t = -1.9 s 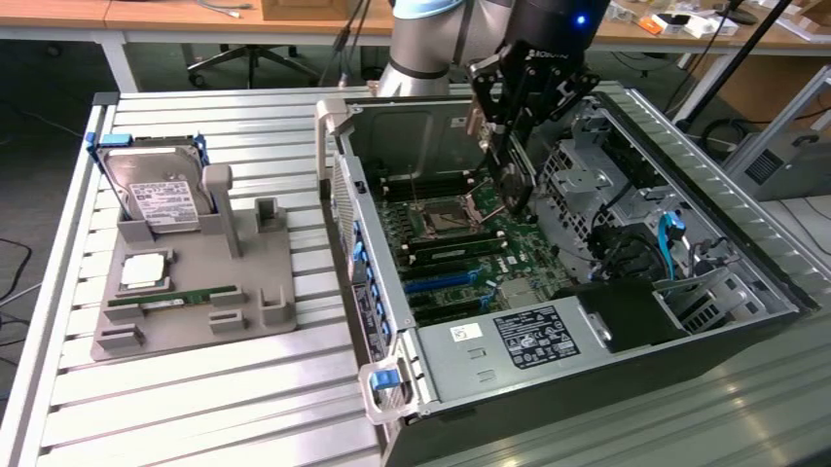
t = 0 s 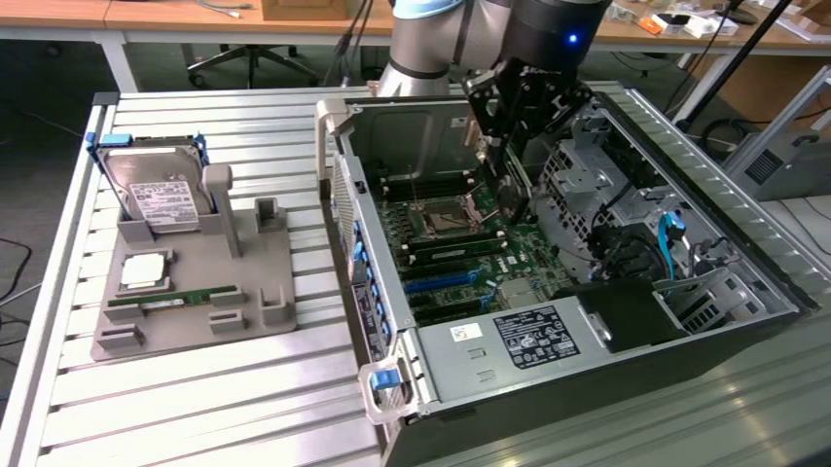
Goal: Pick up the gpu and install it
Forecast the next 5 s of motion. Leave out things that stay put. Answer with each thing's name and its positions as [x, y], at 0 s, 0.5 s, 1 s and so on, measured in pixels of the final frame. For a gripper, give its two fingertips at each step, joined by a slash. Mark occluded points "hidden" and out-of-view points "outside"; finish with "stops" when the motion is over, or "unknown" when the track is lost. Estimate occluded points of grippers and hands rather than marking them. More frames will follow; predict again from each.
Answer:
graphics card: [501, 176] [500, 181] [499, 184] [498, 187] stops
gripper: [512, 155]/[498, 156] [511, 158]/[497, 159] [510, 162]/[496, 163] [509, 165]/[495, 166] [508, 169]/[494, 170] stops

